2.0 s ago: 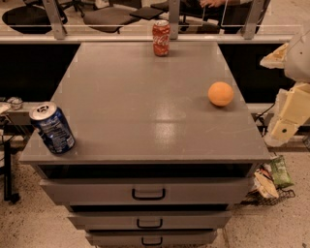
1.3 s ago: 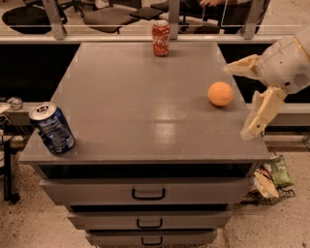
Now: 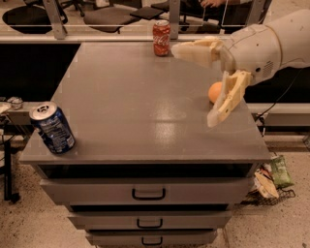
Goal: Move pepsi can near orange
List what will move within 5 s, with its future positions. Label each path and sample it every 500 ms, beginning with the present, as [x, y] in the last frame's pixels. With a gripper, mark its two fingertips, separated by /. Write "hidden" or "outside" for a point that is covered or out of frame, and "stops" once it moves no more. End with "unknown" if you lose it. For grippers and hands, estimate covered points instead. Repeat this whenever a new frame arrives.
blue pepsi can: [53, 128] [53, 128] [53, 128] [53, 128] [53, 128] [53, 128] [52, 129] [55, 129] [79, 104] [101, 77] [102, 72]
robot gripper: [172, 50]/[210, 124] [141, 49]/[163, 122] [116, 55]/[128, 125] [94, 64]/[99, 132] [75, 73]/[78, 141] [59, 82]/[62, 151] [48, 95]/[46, 147] [45, 105]/[39, 137] [72, 81]/[65, 109] [97, 54]/[88, 79] [98, 48]/[89, 74]

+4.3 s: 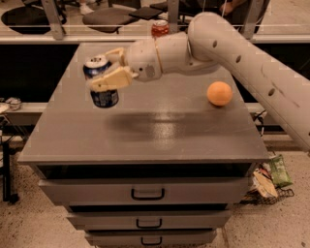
blue pepsi can: [101, 81] [102, 72] [103, 73] [128, 67] [155, 61] [171, 66] [186, 69] [194, 67] [198, 68] [200, 72] [200, 76]
robot gripper: [96, 59]/[88, 84] [98, 48]/[89, 74] [99, 48]/[90, 74] [122, 46]/[114, 69] [148, 42]/[142, 63] [168, 47]/[159, 67] [184, 50]/[174, 71] [193, 48]/[182, 69] [198, 49]/[187, 70] [203, 49]/[190, 75] [212, 42]/[194, 86]

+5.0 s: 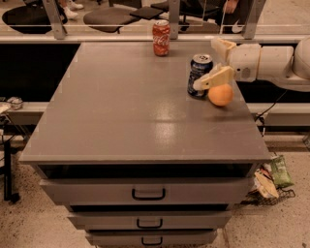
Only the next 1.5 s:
robot gripper: [212, 42]/[194, 86] [242, 30]/[216, 80] [272, 18]/[239, 73] [292, 10]/[253, 69]

